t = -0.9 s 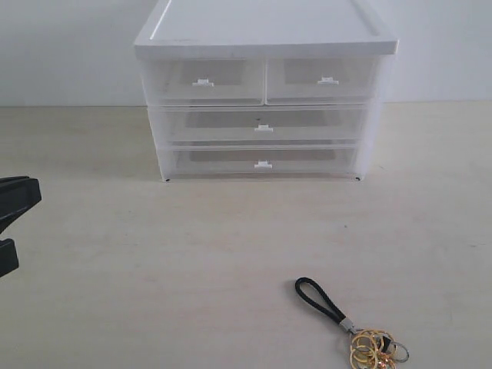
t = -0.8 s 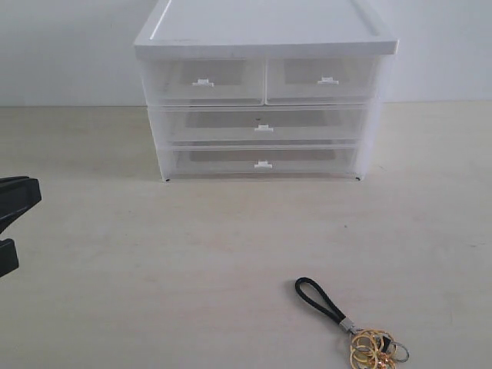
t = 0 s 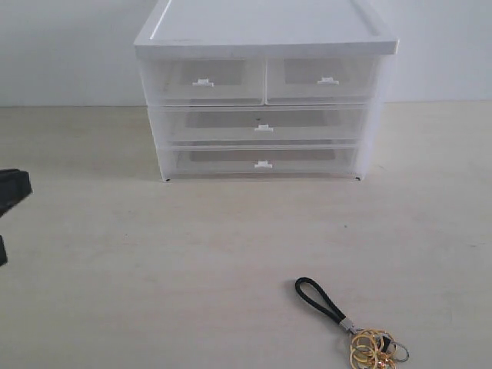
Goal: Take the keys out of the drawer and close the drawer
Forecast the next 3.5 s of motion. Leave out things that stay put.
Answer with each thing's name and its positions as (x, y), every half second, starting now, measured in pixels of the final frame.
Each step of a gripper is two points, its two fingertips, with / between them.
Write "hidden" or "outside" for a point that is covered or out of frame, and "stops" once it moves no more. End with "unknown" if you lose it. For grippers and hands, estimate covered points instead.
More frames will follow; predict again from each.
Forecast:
robot's left gripper: (24, 182)/(27, 183) outside outside outside outside stops

